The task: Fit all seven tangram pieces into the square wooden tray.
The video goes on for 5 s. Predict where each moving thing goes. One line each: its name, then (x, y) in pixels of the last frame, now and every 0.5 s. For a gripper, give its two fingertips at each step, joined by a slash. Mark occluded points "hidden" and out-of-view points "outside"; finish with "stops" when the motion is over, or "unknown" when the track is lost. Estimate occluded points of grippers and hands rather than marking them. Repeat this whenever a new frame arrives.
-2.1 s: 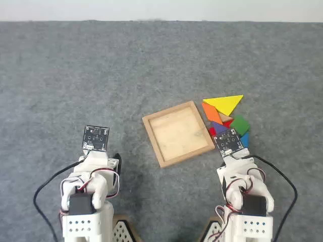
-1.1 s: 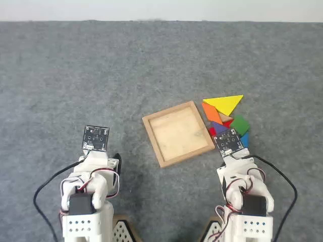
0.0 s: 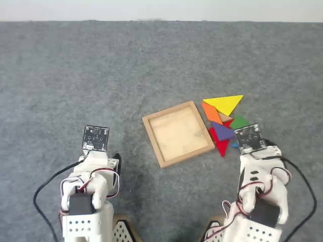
large yellow triangle: (225, 103) (225, 103) (225, 103) hidden (226, 103) (227, 102) (245, 102) (287, 121) (300, 132) (302, 137) (301, 137)
small tan triangle: (225, 118) (225, 118) hidden hidden hidden (220, 123) stops
right gripper: (250, 159)/(255, 158) (267, 121)/(273, 119) (230, 110)/(236, 107) (216, 112)/(226, 103) (219, 110)/(231, 98) (222, 108)/(233, 97) (241, 107)/(251, 98) (282, 124)/(292, 118) (294, 134)/(305, 127) stops

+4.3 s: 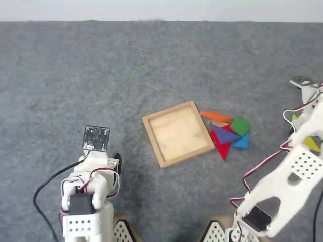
large yellow triangle: (303, 136) (301, 137) hidden (300, 138) (302, 138) (303, 138) (300, 134) (297, 134) (295, 135) (294, 136) (291, 138)
right gripper: (297, 139)/(308, 131) (298, 134)/(309, 127) (291, 138)/(304, 129) (292, 141)/(305, 132) (295, 141)/(307, 132) (297, 141)/(308, 132) (297, 140)/(308, 130) (294, 138)/(305, 130) (290, 137)/(302, 130) stops

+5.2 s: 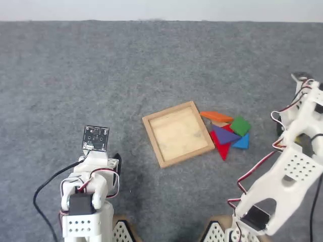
large yellow triangle: (288, 140) (282, 143) (284, 146) (287, 149) (289, 150) (291, 149) (292, 148) hidden hidden hidden hidden
right gripper: (288, 136)/(302, 131) (287, 120)/(301, 114) (285, 132)/(299, 125) (282, 145)/(296, 136) (282, 152)/(295, 142) (285, 151)/(295, 143) (283, 143)/(293, 136) (248, 122)/(256, 114) (195, 112)/(201, 102) (178, 122)/(182, 112) (168, 127)/(170, 116)

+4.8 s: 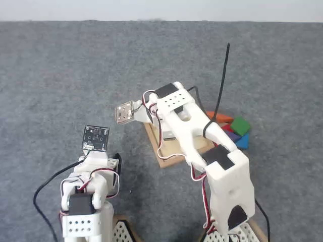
large yellow triangle: hidden hidden hidden (170, 122) (173, 119) (175, 117) stops
right gripper: (168, 128)/(170, 117) (168, 127)/(170, 115) (167, 126)/(171, 115) (167, 125)/(172, 114) (170, 123)/(176, 110) (176, 116)/(183, 103) (200, 118)/(209, 106) (223, 125)/(234, 113) (220, 133)/(230, 121) (216, 143)/(226, 133) (213, 141)/(224, 132)

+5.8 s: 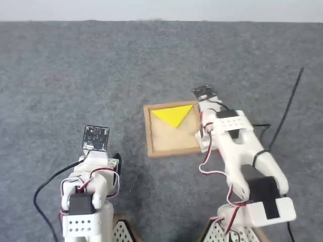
large red triangle: (222, 140) (222, 140) (222, 140) (222, 140) (222, 140) (222, 141) (222, 141) (222, 141) (224, 141) hidden (229, 139)
purple triangle: hidden hidden hidden (225, 134) (229, 131) (230, 129) (230, 129) (230, 129) hidden hidden hidden
right gripper: (208, 137)/(221, 131) (214, 133)/(228, 131) (217, 130)/(233, 131) (216, 126)/(231, 130) (222, 123)/(236, 129) (226, 121)/(241, 125) (218, 131)/(234, 131) (218, 130)/(235, 130) (218, 130)/(235, 129) (212, 137)/(229, 135) (222, 136)/(236, 136)

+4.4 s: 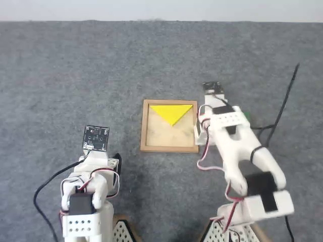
large red triangle: hidden (228, 140) (234, 137) (238, 133) (237, 129) (228, 123) (188, 122) (168, 122) (163, 123) (157, 125) (157, 125)
green square: (242, 122) hidden hidden hidden hidden hidden (253, 121) stops
right gripper: (210, 137)/(227, 135) (220, 137)/(236, 136) (228, 135)/(239, 135) (235, 131)/(243, 132) (234, 128)/(241, 130) (225, 122)/(232, 124) (185, 122)/(192, 121) (165, 122)/(172, 121) (160, 123)/(167, 122) (154, 124)/(162, 123) (154, 120)/(166, 118)

